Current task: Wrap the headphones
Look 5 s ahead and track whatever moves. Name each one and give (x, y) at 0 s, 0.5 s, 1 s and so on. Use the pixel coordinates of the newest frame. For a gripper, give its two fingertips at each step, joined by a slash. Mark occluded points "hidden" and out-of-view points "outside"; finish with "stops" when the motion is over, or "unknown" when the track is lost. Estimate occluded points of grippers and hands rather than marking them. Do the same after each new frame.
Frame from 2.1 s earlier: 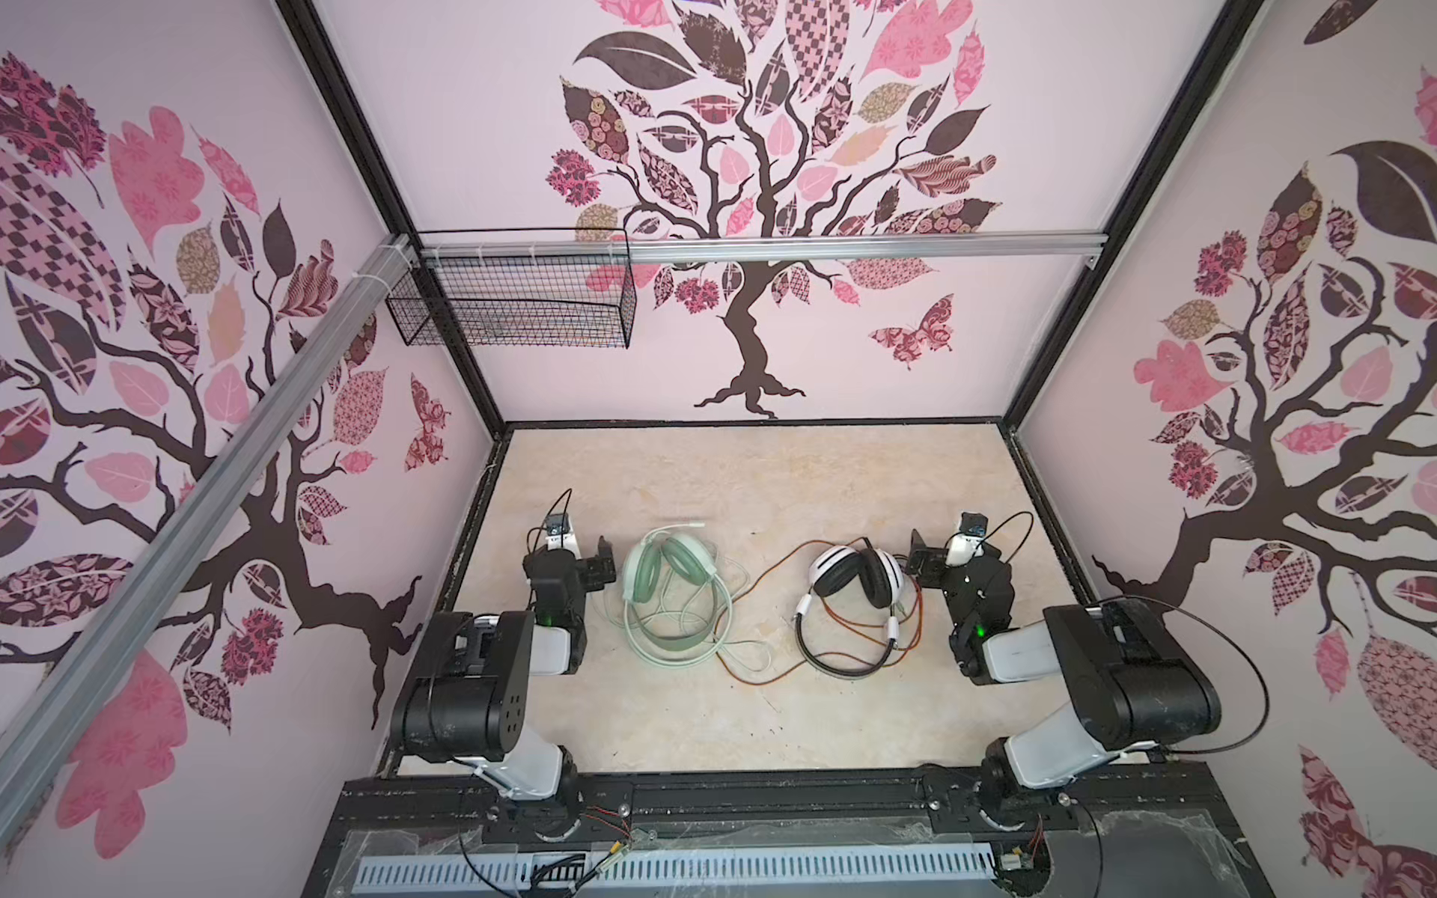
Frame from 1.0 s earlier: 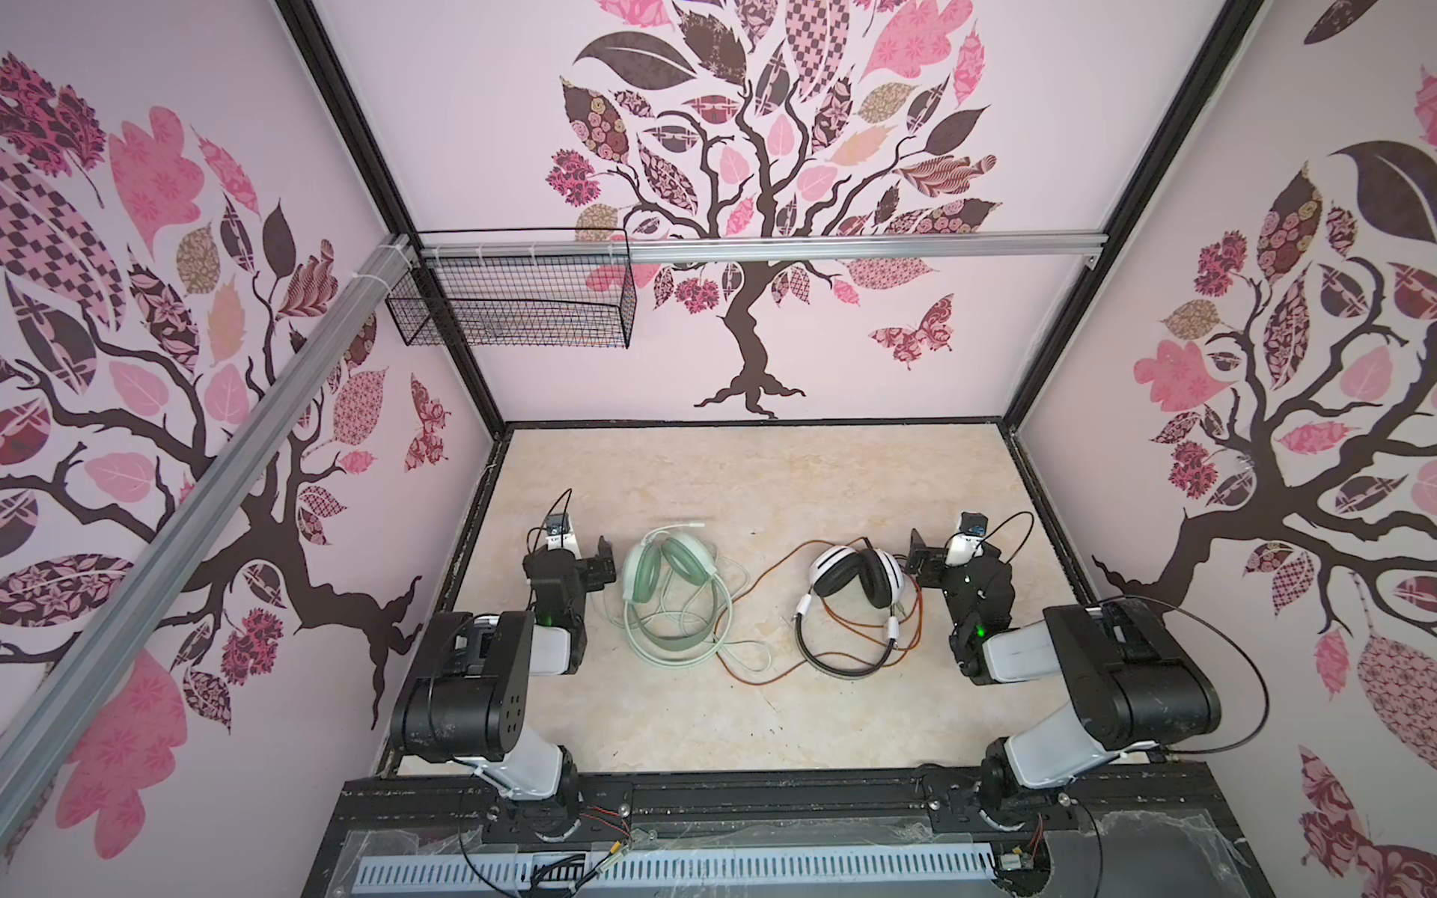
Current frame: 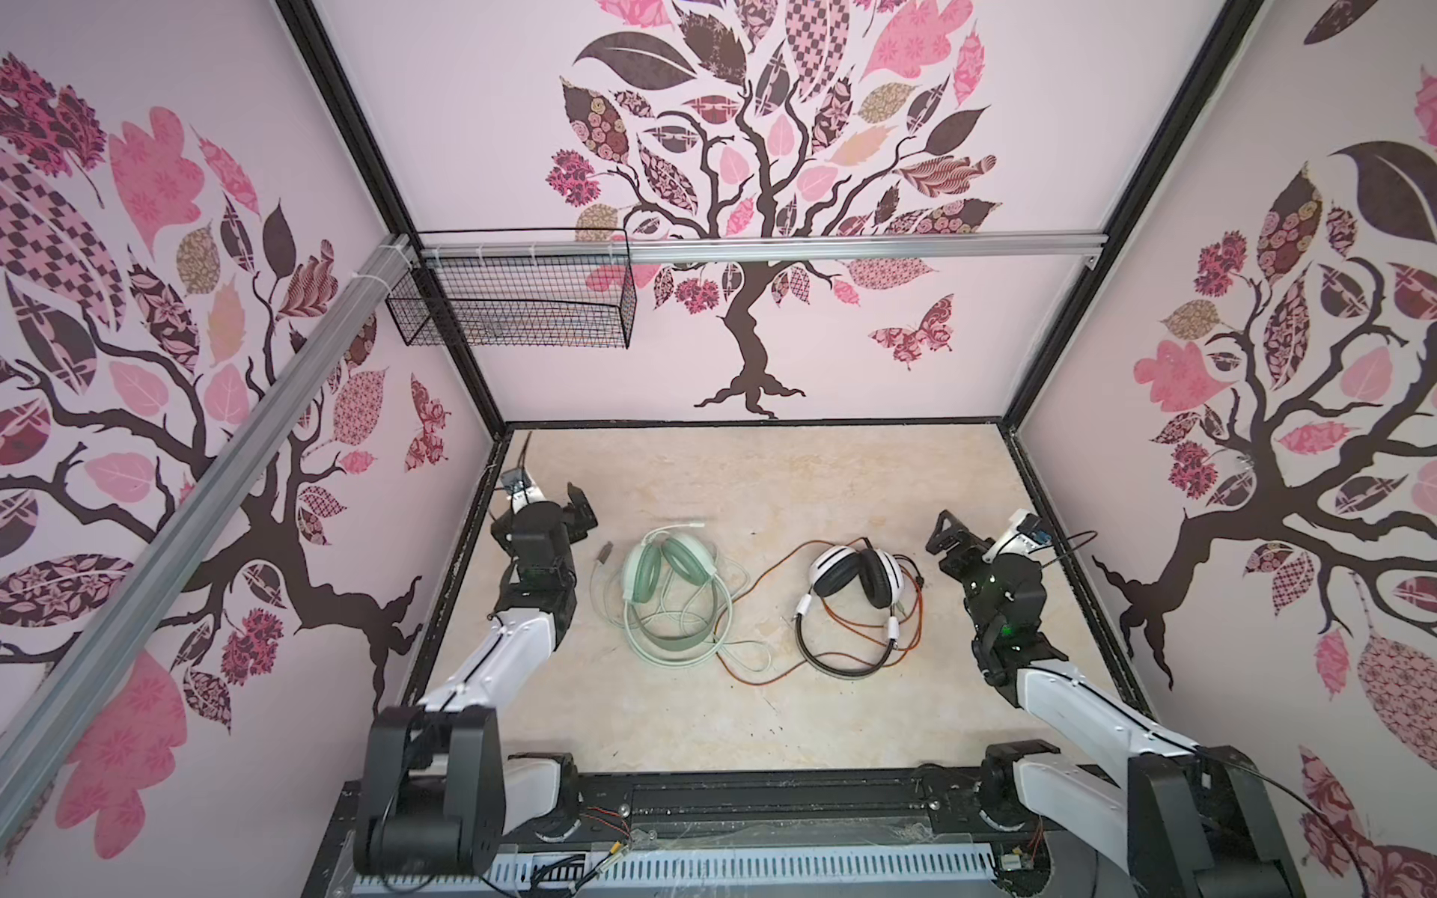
mint green headphones with cable: (674, 593) (674, 593) (674, 593) (674, 593) (674, 593) (682, 592) (734, 587) (795, 566) (813, 557) stops
robot's left gripper: (517, 507)/(570, 485) (548, 503)/(607, 488) (533, 595)/(587, 582) (554, 612)/(601, 607) (563, 614)/(609, 611) (571, 612)/(622, 609) (615, 588)/(666, 583) (702, 600)/(756, 594) (727, 616)/(778, 594) (739, 619)/(783, 597) (761, 605)/(775, 598)
robot's right gripper: (942, 512)/(984, 539) (810, 538)/(852, 520) (689, 545)/(723, 516) (665, 566)/(701, 537) (664, 566)/(699, 540) (691, 564)/(711, 551) (753, 549)/(770, 541) (832, 534)/(851, 534) (855, 538)/(874, 545) stops

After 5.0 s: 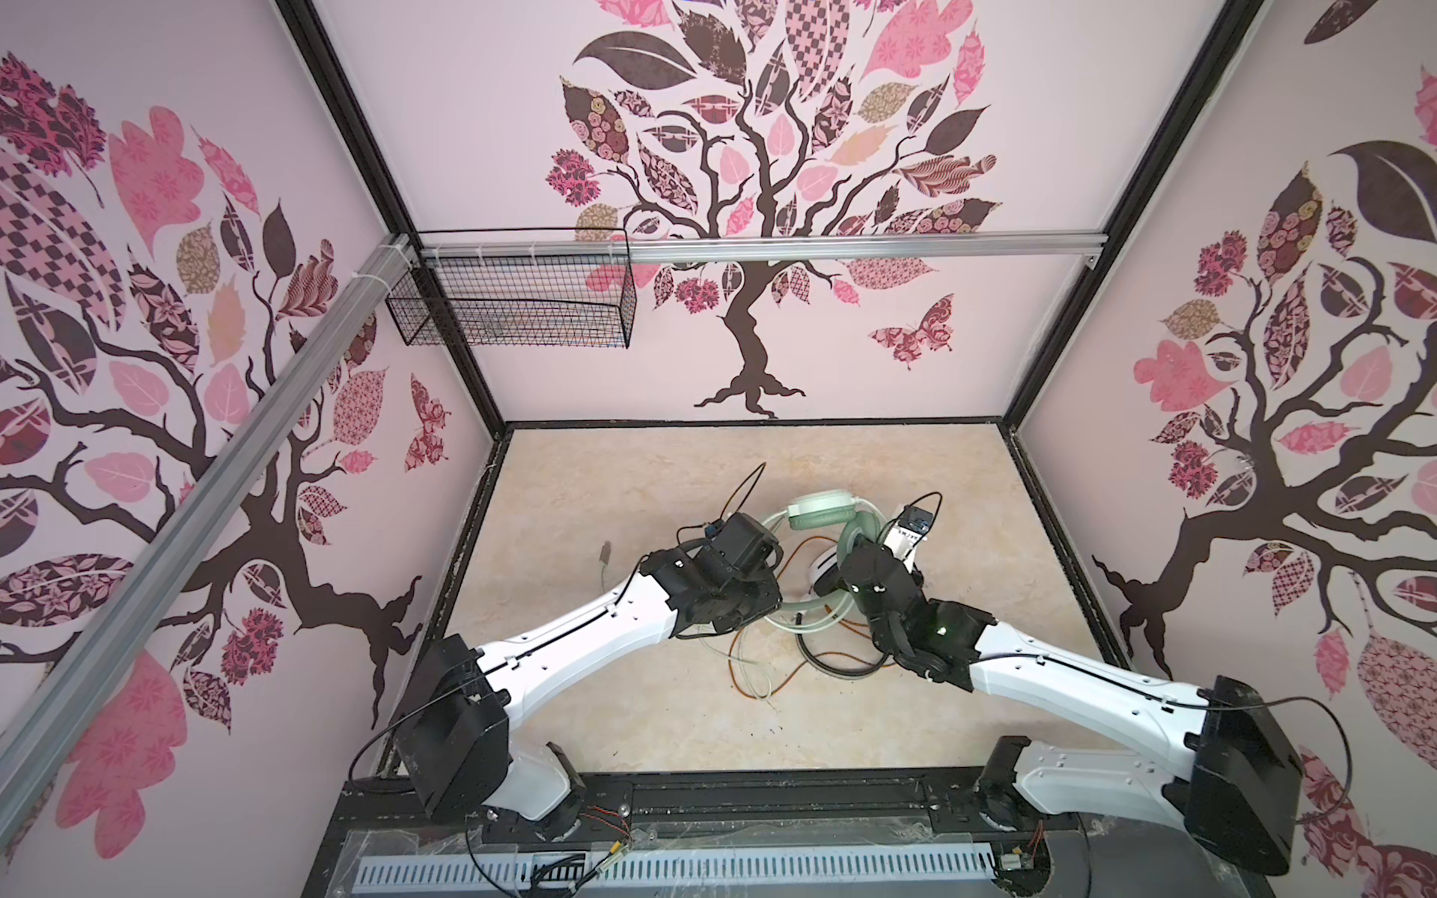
mint green headphones with cable: (817, 557) (808, 561) (727, 542) (686, 527) (663, 480) (666, 430) (669, 424) (668, 426) (666, 423) (677, 424) (713, 437)
robot's left gripper: (760, 606)/(776, 597) (750, 604)/(753, 603) (673, 593)/(676, 592) (633, 577)/(635, 576) (619, 548)/(621, 547) (613, 486)/(615, 484) (611, 490)/(613, 488) (613, 491)/(615, 489) (612, 490)/(614, 489) (608, 488)/(610, 487) (622, 467)/(625, 466)
robot's right gripper: (858, 536)/(876, 543) (837, 538)/(879, 542) (883, 529)/(926, 526) (817, 604)/(847, 593) (767, 611)/(788, 590) (731, 537)/(736, 532) (753, 493)/(755, 492) (753, 553)/(770, 544) (741, 561)/(753, 555) (755, 581)/(756, 580) (763, 657)/(765, 655)

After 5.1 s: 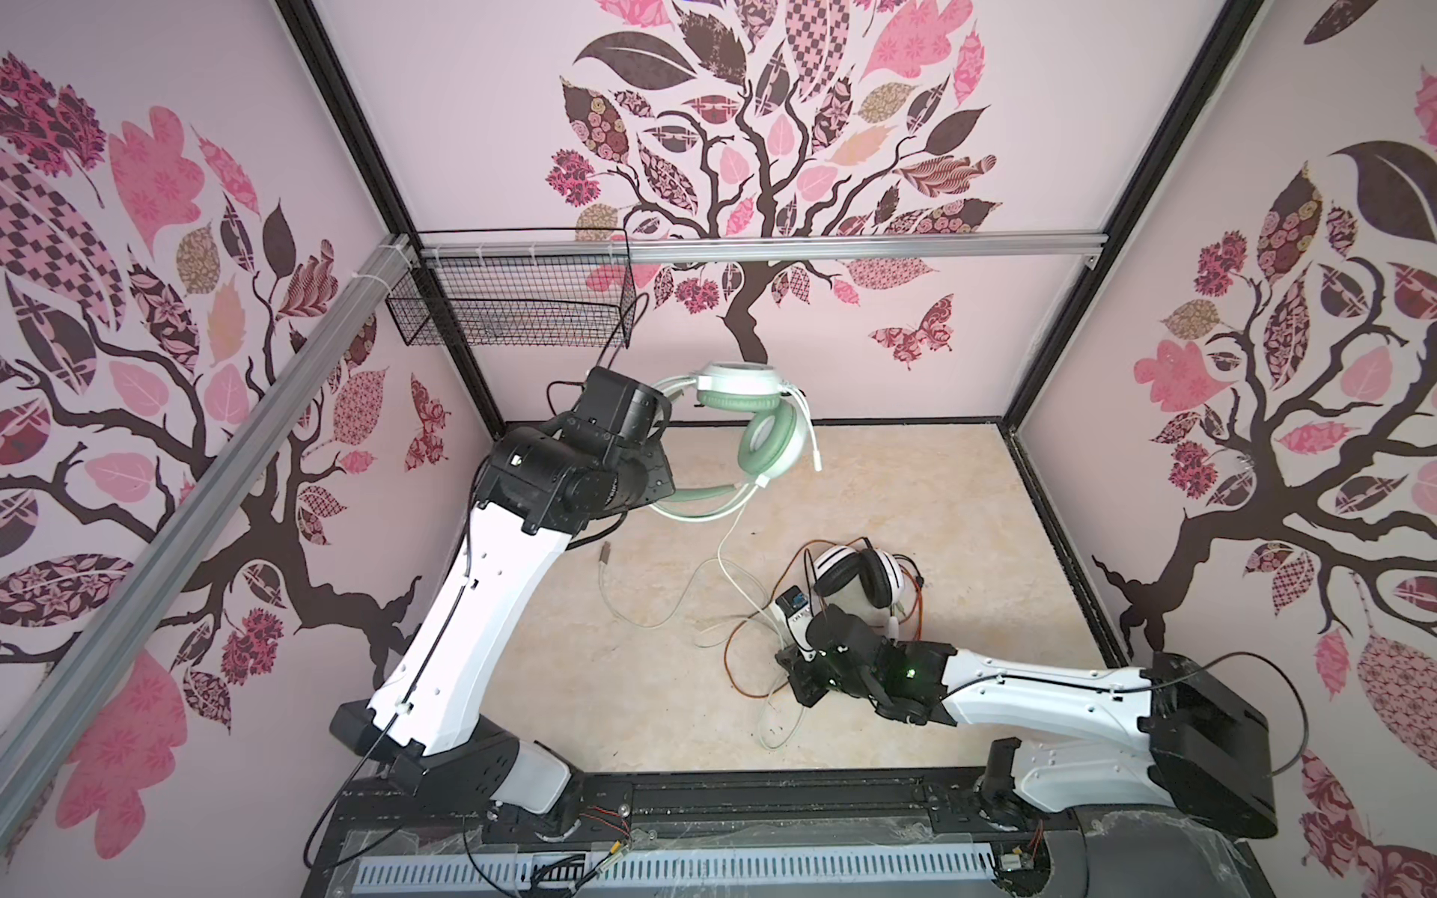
mint green headphones with cable: (723, 440) (701, 496) (689, 531) (691, 565) (711, 591) (727, 620) (749, 657) (773, 661) (773, 613) (757, 515) (779, 432)
robot's left gripper: (643, 477)/(646, 476) (617, 520)/(620, 520) (598, 535)/(601, 535) (607, 569)/(610, 569) (633, 595)/(635, 595) (645, 620)/(648, 620) (669, 653)/(671, 654) (701, 663)/(703, 664) (707, 623)/(710, 624) (671, 527)/(673, 528) (689, 444)/(692, 444)
robot's right gripper: (778, 657)/(780, 656) (811, 644)/(814, 643) (796, 649)/(799, 647) (807, 569)/(810, 566) (828, 497)/(832, 495) (816, 431)/(820, 428) (760, 436)/(763, 433) (763, 495)/(765, 493) (741, 568)/(768, 547) (792, 585)/(811, 572) (766, 570)/(790, 554)

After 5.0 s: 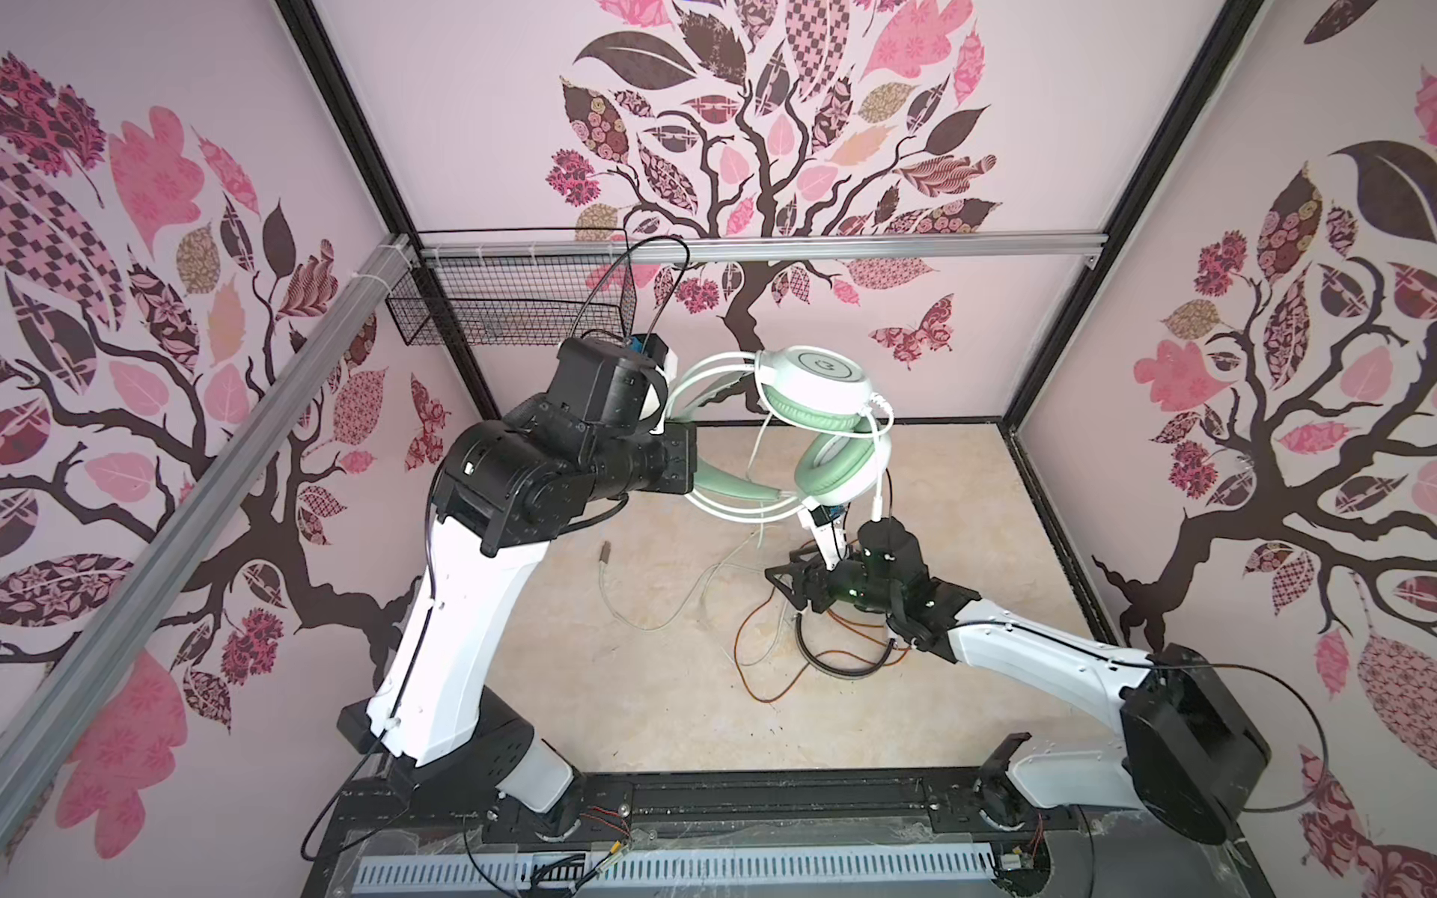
mint green headphones with cable: (779, 433) (772, 422) (757, 418) (733, 424) (715, 447) (703, 478) (703, 519) (702, 554) (697, 545) (689, 528) (686, 518)
robot's left gripper: (688, 447)/(690, 447) (685, 434)/(688, 434) (674, 430)/(677, 431) (651, 436)/(653, 436) (633, 459)/(636, 459) (611, 498)/(614, 498) (638, 548)/(641, 548) (619, 555)/(622, 555) (605, 541)/(607, 541) (578, 519)/(580, 519) (569, 516)/(572, 516)
robot's right gripper: (766, 573)/(790, 556) (757, 547)/(784, 532) (746, 517)/(754, 515) (750, 581)/(753, 580) (755, 658)/(758, 656) (764, 655)/(767, 652) (768, 611)/(771, 607) (764, 584)/(767, 581) (761, 608)/(764, 605) (775, 600)/(778, 597) (776, 594)/(779, 591)

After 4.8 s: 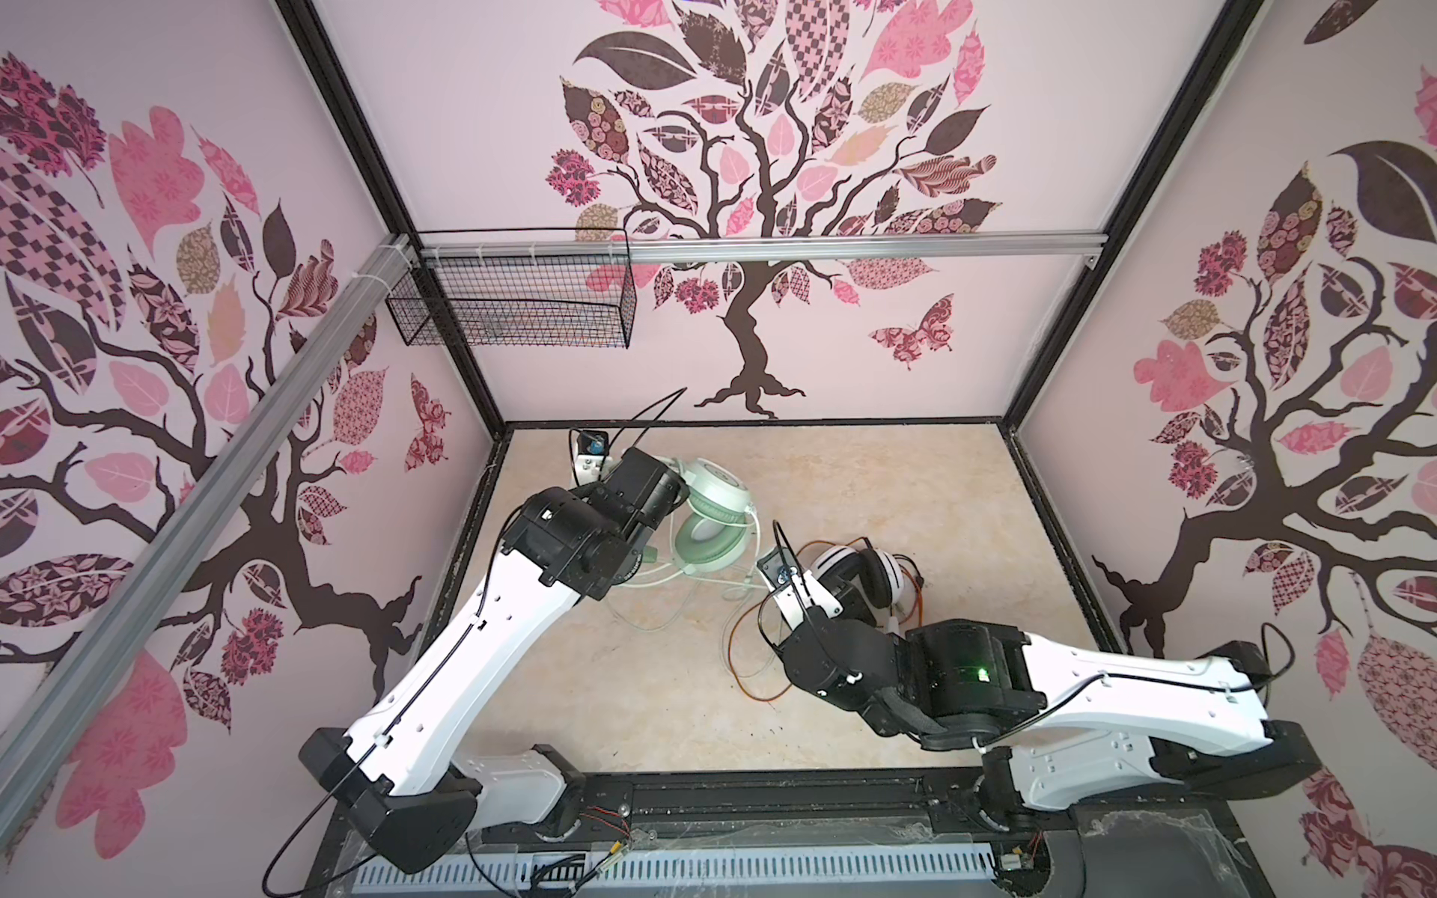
mint green headphones with cable: (685, 523) (689, 507) (705, 535) (723, 566) (732, 595) (737, 621) (756, 608) (788, 550) stops
robot's left gripper: (572, 517)/(574, 517) (570, 496)/(573, 496) (586, 508)/(588, 509) (624, 562)/(626, 563) (653, 583)/(655, 584) (645, 602)/(648, 603) (673, 601)/(675, 601) (705, 553)/(707, 553) stops
robot's right gripper: (778, 592)/(781, 589) (768, 601)/(771, 597) (785, 567)/(789, 564) (790, 525)/(793, 522) (781, 517)/(789, 509) (787, 468)/(800, 459) (830, 559)/(848, 554) (774, 565)/(792, 552) (745, 545)/(758, 530) (779, 577)/(792, 562) (763, 548)/(770, 528)

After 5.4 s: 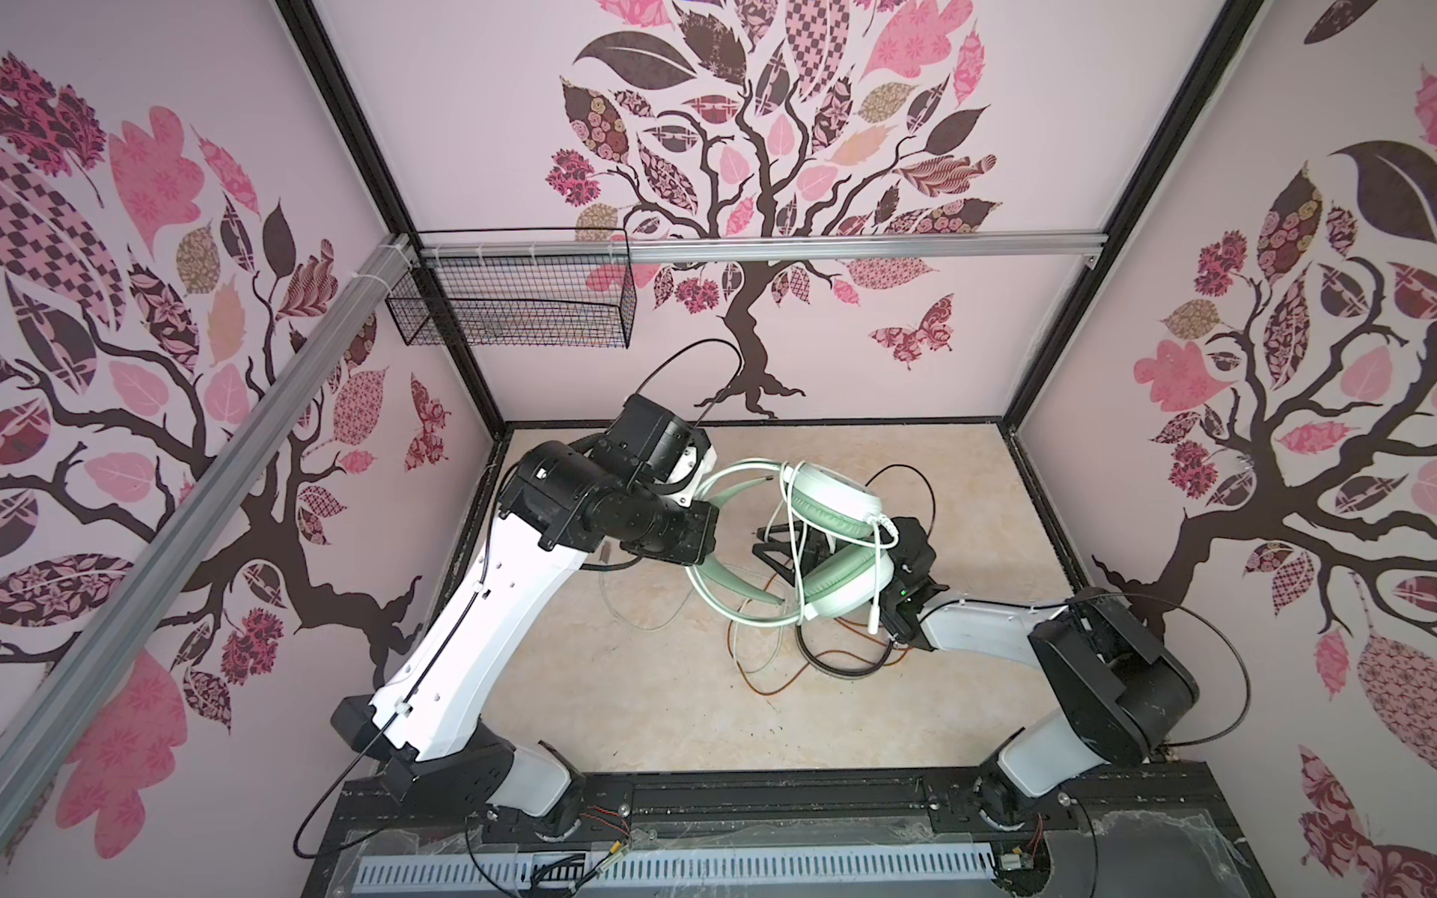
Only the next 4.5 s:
mint green headphones with cable: (790, 543) (794, 545) (800, 555) (804, 559) (806, 563) stops
robot's left gripper: (708, 544)/(710, 545) (708, 545)/(710, 545) (715, 557)/(717, 557) (720, 564)/(722, 564) (723, 569)/(725, 569) (724, 575)/(726, 576) stops
robot's right gripper: (754, 548)/(758, 533) (751, 534)/(751, 532) (733, 494)/(734, 492) (733, 472)/(733, 471) (729, 442)/(730, 441) (732, 393)/(733, 392) (730, 390)/(731, 389) (748, 368)/(749, 367) (761, 358)/(763, 357) (768, 345)/(770, 344)

